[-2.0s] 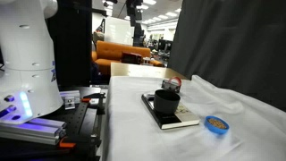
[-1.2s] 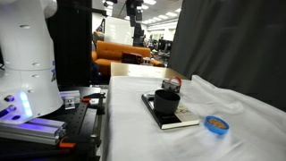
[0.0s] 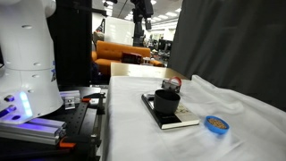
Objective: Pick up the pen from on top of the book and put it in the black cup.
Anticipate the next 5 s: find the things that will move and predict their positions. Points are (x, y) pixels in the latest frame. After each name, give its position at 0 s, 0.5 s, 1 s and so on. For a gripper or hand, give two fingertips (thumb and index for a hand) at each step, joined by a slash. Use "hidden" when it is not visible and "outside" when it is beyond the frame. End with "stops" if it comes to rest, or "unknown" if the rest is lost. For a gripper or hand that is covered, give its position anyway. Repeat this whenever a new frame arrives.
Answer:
human hand: outside outside outside outside outside (55, 43)/(62, 49) (57, 47)/(64, 53) outside (62, 45)/(71, 50) (62, 46)/(70, 52) (57, 47)/(64, 53)
gripper: (150, 29)/(141, 32) (150, 28)/(142, 31) (154, 33)/(145, 34) (152, 38)/(143, 38) (151, 39)/(142, 39) (152, 48)/(143, 47) (155, 57)/(146, 55) (154, 60)/(145, 58) (156, 62)/(147, 59) (159, 69)/(150, 65) (159, 69)/(151, 65)

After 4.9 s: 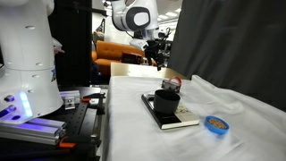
human hand: (57, 46)/(64, 52) (56, 49)/(64, 55) (59, 52)/(67, 59) (67, 55)/(74, 62) (66, 53)/(74, 60) (58, 47)/(64, 53) (52, 43)/(57, 48) (55, 43)/(60, 48) (59, 45)/(65, 50) (62, 46)/(70, 52) (61, 45)/(70, 51)
gripper: (159, 69)/(151, 65) (159, 70)/(150, 65) (154, 75)/(145, 70) (151, 80)/(143, 75) (151, 88)/(143, 82) (152, 89)/(144, 83) (150, 90)/(143, 84) (150, 90)/(142, 84) (150, 90)/(142, 84) (149, 100)/(141, 93) (151, 102)/(143, 95)

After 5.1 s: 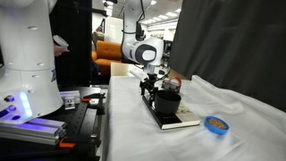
pen with blue cap: (156, 97) (156, 97) (156, 97) (156, 97) (156, 97) (156, 97) (157, 97) (159, 98) (161, 99) (161, 99) (163, 101)
black cup: (168, 102) (168, 102) (171, 104) (171, 104) (171, 104) (171, 104) (171, 104) (171, 104) (171, 104) (171, 104) (173, 105)
human hand: (61, 45)/(69, 51) (61, 40)/(69, 46) (60, 38)/(68, 44) (59, 39)/(68, 45) (60, 38)/(69, 44) (60, 38)/(69, 44) (60, 38)/(67, 43) (59, 38)/(66, 43) (58, 37)/(65, 42) (58, 35)/(64, 40) (59, 33)/(65, 38)
gripper: (151, 102)/(143, 95) (151, 101)/(143, 95) (156, 102)/(147, 95) (156, 101)/(147, 95) (156, 101)/(147, 95) (156, 101)/(147, 95) (155, 101)/(148, 96) (154, 100)/(151, 97) (153, 99)/(151, 98) (153, 100)/(152, 99) (157, 102)/(155, 101)

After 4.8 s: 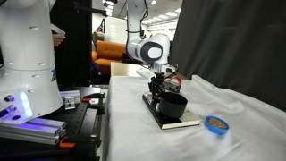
pen with blue cap: (163, 101) (164, 101) (168, 97) (172, 94) (173, 93) (173, 93) (174, 93) (174, 92) (178, 93) (183, 97) (184, 99)
human hand: (59, 33)/(65, 38) (59, 33)/(65, 38) (60, 31)/(67, 35) (62, 28)/(70, 33) (63, 28)/(70, 32) (63, 28)/(70, 32) (62, 28)/(70, 32) (62, 28)/(70, 33) (69, 27)/(77, 31) (73, 26)/(80, 31) (66, 25)/(74, 29)
gripper: (155, 101)/(154, 100) (156, 101)/(155, 100) (158, 99)/(156, 97) (164, 96)/(163, 95) (168, 97)/(166, 96) (168, 96)/(166, 95) (167, 96)/(166, 95) (168, 95)/(166, 94) (170, 95)/(168, 94) (179, 102)/(177, 101) (179, 104)/(177, 103)

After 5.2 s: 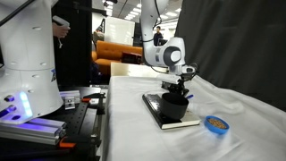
pen with blue cap: (184, 99) (188, 93) (190, 90) (190, 88) (188, 88) (193, 89) (198, 89) (203, 90) (203, 90) (211, 88) (220, 86)
human hand: (62, 24)/(70, 28) (59, 20)/(66, 24) (56, 20)/(61, 24) (54, 21)/(57, 25) outside outside outside outside outside outside outside
gripper: (179, 103)/(177, 102) (181, 96)/(179, 96) (183, 93)/(181, 92) (179, 92)/(177, 92) (179, 92)/(176, 92) (185, 95)/(183, 94) (194, 94)/(192, 94) (196, 94)/(194, 94) (196, 94)/(194, 94) (196, 95)/(194, 94) (213, 91)/(210, 91)

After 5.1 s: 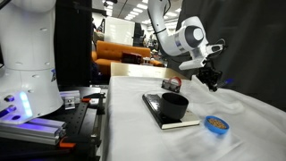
pen with blue cap: (222, 85) (228, 80) (234, 74) (241, 69) (244, 61) (241, 44) (239, 46) (238, 55) (238, 54) (226, 44) (218, 42)
gripper: (214, 90)/(212, 90) (228, 81)/(225, 81) (235, 75)/(232, 75) (235, 75)/(232, 76) (239, 67)/(236, 68) (234, 49)/(231, 50) (233, 50)/(229, 51) (231, 63)/(227, 64) (231, 58)/(228, 59) (218, 48)/(215, 49) (210, 45)/(207, 46)

